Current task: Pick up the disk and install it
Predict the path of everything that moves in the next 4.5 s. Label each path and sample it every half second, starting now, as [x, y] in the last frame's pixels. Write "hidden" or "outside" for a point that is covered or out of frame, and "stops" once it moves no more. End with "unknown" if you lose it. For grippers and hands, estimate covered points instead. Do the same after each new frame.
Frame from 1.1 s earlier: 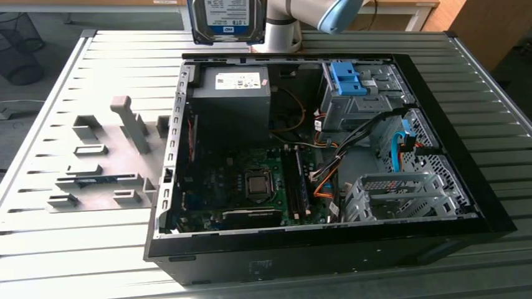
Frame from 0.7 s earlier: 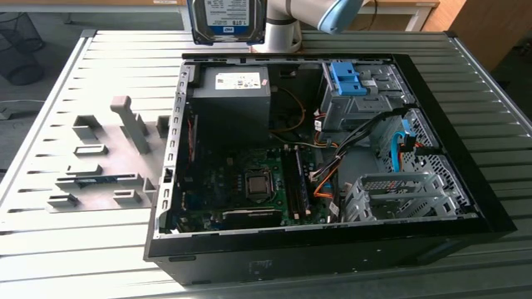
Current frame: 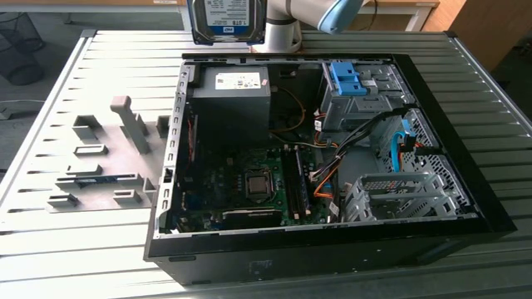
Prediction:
hard disk in blue caddy: [227, 8] [231, 8] [236, 8] [241, 8] [241, 8] [241, 9] [243, 12] [246, 15] [247, 17] [248, 19]

